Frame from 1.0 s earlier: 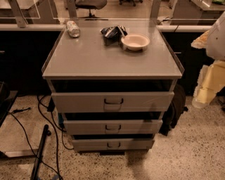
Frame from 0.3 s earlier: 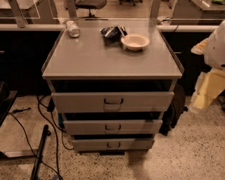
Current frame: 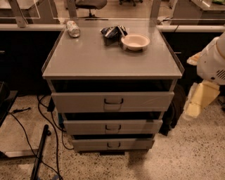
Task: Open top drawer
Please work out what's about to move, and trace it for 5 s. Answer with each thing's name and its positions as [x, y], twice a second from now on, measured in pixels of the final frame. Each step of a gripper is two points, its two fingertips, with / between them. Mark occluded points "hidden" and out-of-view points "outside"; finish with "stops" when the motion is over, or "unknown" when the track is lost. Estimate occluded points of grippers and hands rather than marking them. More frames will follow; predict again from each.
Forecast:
robot gripper with yellow fingers: [188, 62]/[186, 118] [180, 75]/[176, 127] [172, 86]/[166, 135] [171, 88]/[165, 136] [166, 90]/[158, 137] [160, 91]/[152, 136] [156, 90]/[148, 133] [154, 88]/[147, 130] [151, 86]/[146, 126] [149, 86]/[146, 125] [146, 85]/[147, 125]

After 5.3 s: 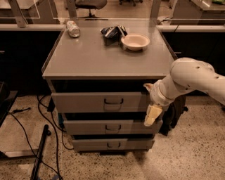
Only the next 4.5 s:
robot gripper with yellow fingers: [144, 85]/[147, 125] [143, 86]/[147, 125] [143, 88]/[148, 125] [143, 88]/[147, 124] [142, 88]/[148, 123] [142, 88]/[148, 124] [142, 89]/[149, 124] [143, 90]/[151, 125] [144, 91]/[154, 127] [145, 93]/[155, 128]

